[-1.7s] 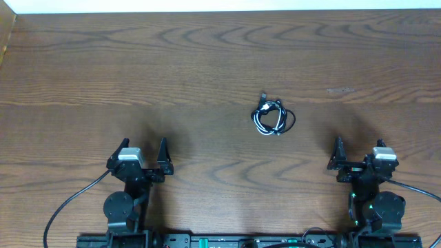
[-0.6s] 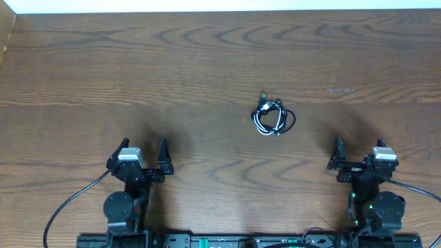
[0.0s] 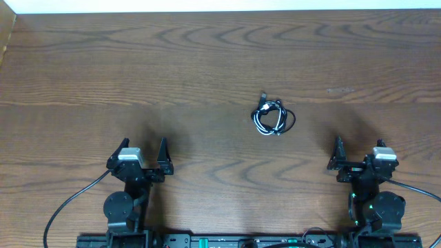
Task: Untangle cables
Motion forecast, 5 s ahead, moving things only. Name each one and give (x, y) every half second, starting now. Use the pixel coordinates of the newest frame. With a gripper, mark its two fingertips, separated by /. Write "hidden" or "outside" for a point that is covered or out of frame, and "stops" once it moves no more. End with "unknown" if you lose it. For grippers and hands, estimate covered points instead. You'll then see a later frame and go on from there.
robot's left gripper: (129, 139)/(164, 139) (129, 139)/(164, 139) (129, 139)/(164, 139) (129, 139)/(164, 139) (133, 149)/(167, 149) (120, 145)/(161, 148) (136, 127)/(174, 135) (138, 125)/(176, 136) (141, 126)/(178, 137) (140, 123)/(178, 136) (134, 112)/(173, 123)
robot's right gripper: (338, 138)/(376, 141) (338, 138)/(376, 141) (338, 138)/(376, 141) (338, 138)/(376, 141) (338, 138)/(376, 141) (338, 138)/(376, 141) (334, 135)/(373, 134) (337, 144)/(380, 128) (371, 139)/(423, 137) (353, 115)/(398, 120) (336, 116)/(376, 120)

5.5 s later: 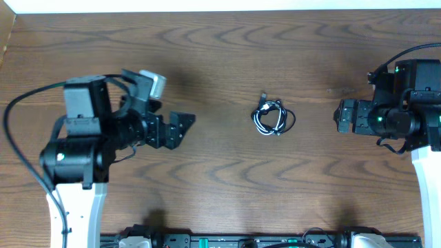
robot's left gripper: (164, 103)/(195, 118) (184, 93)/(211, 110) (189, 75)/(214, 88) (182, 73)/(213, 83) (201, 49)/(236, 57) (199, 44)/(233, 47) (192, 51)/(226, 60) (181, 87)/(214, 96) (218, 92)/(244, 104) (240, 106)/(266, 118) (236, 104)/(263, 116)
robot's right gripper: (335, 115)/(375, 120) (333, 102)/(372, 106) (336, 93)/(376, 94) (334, 92)/(373, 91) (339, 59)/(379, 58) (334, 65)/(369, 66) (354, 66)/(394, 67) (341, 91)/(378, 92) (319, 108)/(350, 104) (318, 116)/(349, 115) (317, 119)/(348, 117)

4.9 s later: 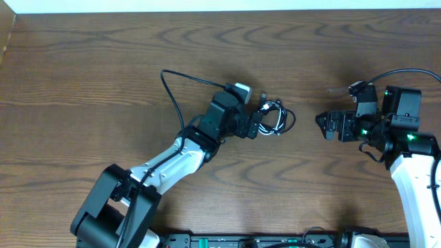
black cable: (272, 116) (272, 116) (273, 116) (273, 114) (272, 111) (273, 114) (275, 114) (281, 119) (288, 126) (294, 128) (295, 126)
white cable: (270, 118) (270, 118) (271, 118) (270, 116) (270, 112) (272, 112) (274, 111) (281, 116) (289, 123) (293, 126) (294, 124)
robot's left gripper: (234, 103)/(262, 115) (241, 113)/(267, 126) (240, 116)/(265, 130) (241, 108)/(269, 119) (256, 112)/(283, 121) (259, 111)/(265, 113) (256, 105)/(259, 105) (271, 110)/(274, 111) (279, 114)/(281, 115) (281, 111)/(283, 112) (267, 107)/(274, 109)
robot's right gripper: (317, 118)/(348, 116) (316, 122)/(346, 120) (315, 125)/(345, 124) (314, 127)/(344, 125) (314, 127)/(344, 125) (313, 129)/(342, 127) (322, 127)/(354, 132) (310, 124)/(331, 124) (297, 123)/(308, 122) (293, 131)/(293, 131) (326, 139)/(327, 139)

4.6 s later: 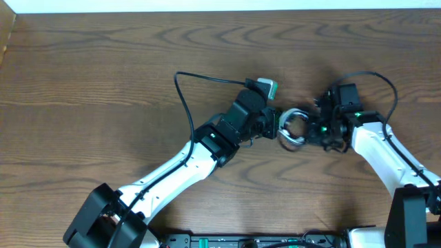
black cable: (295, 129) (295, 126) (286, 125) (277, 123) (279, 119) (279, 115) (307, 125) (314, 126) (282, 112) (281, 114) (290, 116)
white cable: (294, 126) (294, 124) (285, 125) (277, 125) (280, 121) (279, 116) (304, 123) (310, 124) (282, 115) (280, 118) (288, 122)
robot's left gripper: (281, 110)/(282, 110) (263, 109)/(278, 112) (261, 103)/(281, 108) (259, 102)/(275, 107) (265, 113)/(280, 122) (264, 112)/(265, 113) (270, 113)/(271, 114) (264, 107)/(271, 111) (257, 105)/(271, 113) (264, 113)/(265, 113) (277, 114)/(278, 115)
robot's right gripper: (306, 137)/(307, 137) (320, 135)/(321, 135) (289, 133)/(290, 133) (283, 128)/(283, 128) (286, 126)/(286, 126) (288, 120)/(289, 120) (312, 134)/(312, 134) (327, 126)/(327, 126) (291, 120)/(291, 120) (290, 118)/(290, 118) (310, 129)/(310, 129)

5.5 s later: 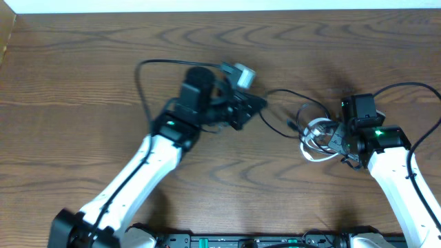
black cable: (306, 124) (300, 127) (307, 138) (308, 141) (308, 141) (308, 140) (301, 137) (268, 132) (260, 131) stops
white cable: (321, 138) (326, 141) (328, 148) (328, 149) (328, 149) (327, 148) (321, 146) (286, 130) (274, 125) stops
robot's left gripper: (263, 99)/(264, 100) (200, 82)/(201, 82) (190, 85)/(191, 85) (204, 94)/(213, 96) (211, 101)/(221, 104) (210, 109)/(221, 111) (210, 111)/(220, 113) (208, 116)/(221, 120) (214, 123)/(230, 129) (229, 123)/(243, 131) (242, 131)/(258, 142)
robot's right gripper: (349, 146)/(349, 146) (348, 143)/(352, 145) (297, 129)/(328, 133) (307, 136)/(330, 142) (307, 140)/(322, 144) (305, 142)/(324, 147) (304, 143)/(304, 143) (270, 118)/(270, 118) (274, 113)/(274, 113) (298, 132)/(321, 135) (292, 132)/(315, 134)

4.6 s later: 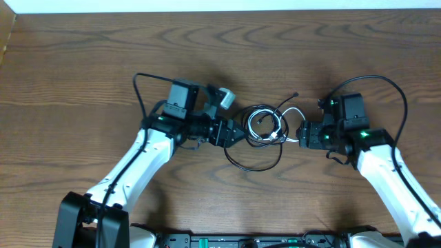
white cable: (272, 125) (272, 125) (269, 126) (274, 124) (279, 122) (283, 121) (284, 122) (285, 123) (286, 126) (288, 131) (285, 134)
robot's left gripper: (234, 125)/(248, 133) (242, 131)/(259, 142) (233, 133)/(255, 146) (239, 125)/(262, 135) (271, 139)/(290, 152) (264, 132)/(286, 144) (261, 130)/(284, 142) (264, 132)/(281, 141) (264, 132)/(283, 145) (272, 142)/(287, 159) (269, 152)/(270, 152)
robot's right gripper: (298, 133)/(322, 135) (288, 132)/(311, 134) (292, 134)/(292, 134) (297, 114)/(297, 114) (303, 116)/(303, 116) (314, 117)/(314, 117) (315, 121)/(315, 121) (315, 122)/(315, 122) (314, 124)/(314, 124) (313, 125)/(313, 125) (317, 128)/(317, 128)

